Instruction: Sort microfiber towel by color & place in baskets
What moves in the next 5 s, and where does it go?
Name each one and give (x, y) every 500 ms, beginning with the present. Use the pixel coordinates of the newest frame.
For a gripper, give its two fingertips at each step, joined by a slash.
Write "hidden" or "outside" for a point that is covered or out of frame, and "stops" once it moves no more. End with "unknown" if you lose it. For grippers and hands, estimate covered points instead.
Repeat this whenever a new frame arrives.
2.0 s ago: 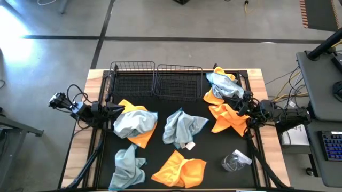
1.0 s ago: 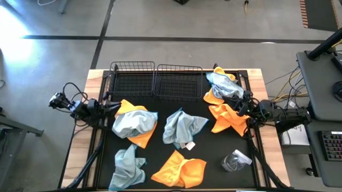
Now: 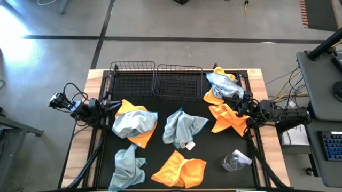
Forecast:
robot's left gripper: (121, 103)/(121, 104) (121, 103)/(121, 104) (111, 94)/(111, 95) (116, 87)/(116, 88) (122, 94)/(122, 95) (128, 104)/(128, 105) (129, 116)/(130, 116) (131, 125)/(131, 126) (132, 126)/(133, 127) stops
robot's right gripper: (222, 98)/(222, 98) (222, 98)/(222, 98) (223, 97)/(223, 97) (230, 93)/(230, 92) (235, 93)/(236, 92) (238, 94)/(239, 93) stops

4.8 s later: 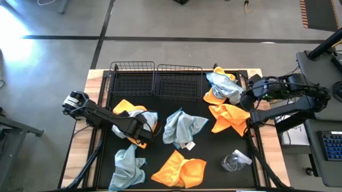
light blue microfiber towel: (135, 123) (135, 123) (135, 123) (135, 123) (135, 123) (136, 123) (137, 122) (137, 122) (137, 122) (138, 121) (147, 116)
robot's left gripper: (133, 127)/(134, 127) (133, 125)/(135, 128) (139, 130)/(141, 134) (137, 130)/(139, 134) (129, 128)/(131, 132) (131, 124)/(134, 128) (132, 124)/(135, 127) (133, 125)/(135, 127) (134, 126)/(134, 126) (138, 126)/(138, 126) (142, 117)/(142, 117)

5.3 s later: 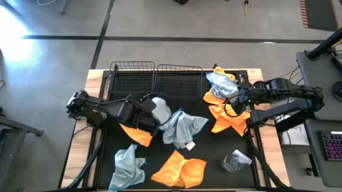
light blue microfiber towel: (157, 111) (157, 87) (145, 78) (132, 69) (124, 74) (122, 83) (129, 83) (135, 82) stops
robot's left gripper: (149, 109)/(149, 109) (150, 81)/(150, 81) (139, 58)/(139, 58) (127, 49)/(127, 49) (116, 61)/(116, 61) (117, 73)/(118, 73) (117, 71)/(120, 72) (126, 87)/(130, 89) (132, 106)/(135, 107) (136, 114)/(140, 117) (137, 117)/(140, 119)

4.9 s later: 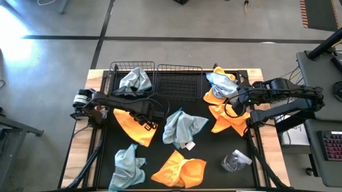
orange microfiber towel: (137, 121) (137, 121) (138, 122) (140, 122) (142, 123) (149, 107) (157, 91) (164, 80) (176, 78) (177, 81) (177, 83)
robot's left gripper: (137, 116)/(140, 119) (135, 119)/(138, 121) (136, 118)/(139, 120) (137, 119)/(140, 121) (141, 120)/(141, 120) (153, 116)/(153, 116) (158, 89)/(158, 89) (161, 73)/(161, 73) (172, 69)/(172, 69) (172, 69)/(172, 70) (171, 73)/(175, 76)

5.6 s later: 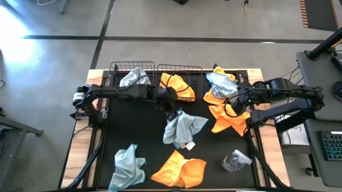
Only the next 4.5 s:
robot's left gripper: (174, 104)/(176, 108) (176, 111)/(178, 115) (177, 115)/(179, 119) (176, 114)/(179, 117) (175, 112)/(177, 115) (176, 112)/(178, 115) (175, 112)/(179, 115) (174, 118)/(178, 121) (180, 119)/(182, 122) (183, 119)/(184, 120)
robot's right gripper: (236, 100)/(238, 99) (236, 100)/(238, 99) (237, 102)/(238, 101) (237, 104)/(239, 103) stops

